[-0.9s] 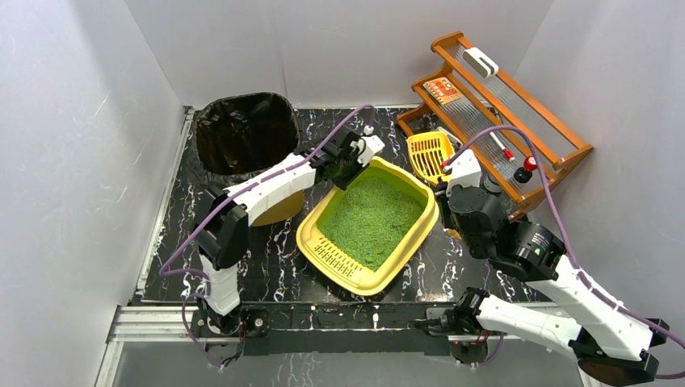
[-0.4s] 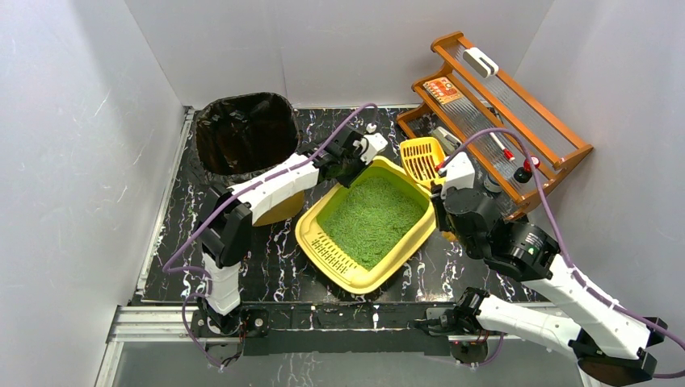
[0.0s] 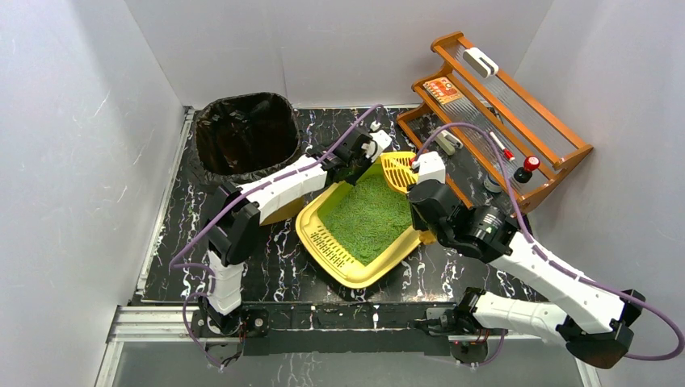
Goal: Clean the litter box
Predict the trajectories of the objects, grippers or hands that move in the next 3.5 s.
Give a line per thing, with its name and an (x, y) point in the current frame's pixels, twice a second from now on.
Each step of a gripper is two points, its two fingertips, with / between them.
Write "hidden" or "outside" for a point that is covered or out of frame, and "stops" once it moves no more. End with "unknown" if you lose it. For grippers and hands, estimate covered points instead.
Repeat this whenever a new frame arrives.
yellow-orange slotted scoop: (407, 189) (393, 198) (381, 205) (372, 210) stops
robot's left gripper: (354, 170)/(356, 171) (343, 162)/(357, 170) (315, 139)/(340, 142) (268, 151)/(300, 153) (251, 159)/(287, 161) (261, 163)/(296, 168) (259, 168)/(293, 175) (265, 181)/(296, 188)
robot's right gripper: (413, 208)/(421, 206) (406, 207)/(414, 207) (384, 211)/(391, 214) (372, 219)/(377, 224) (360, 206)/(378, 222) (356, 194)/(384, 212) (369, 189)/(402, 190) (393, 189)/(424, 186)

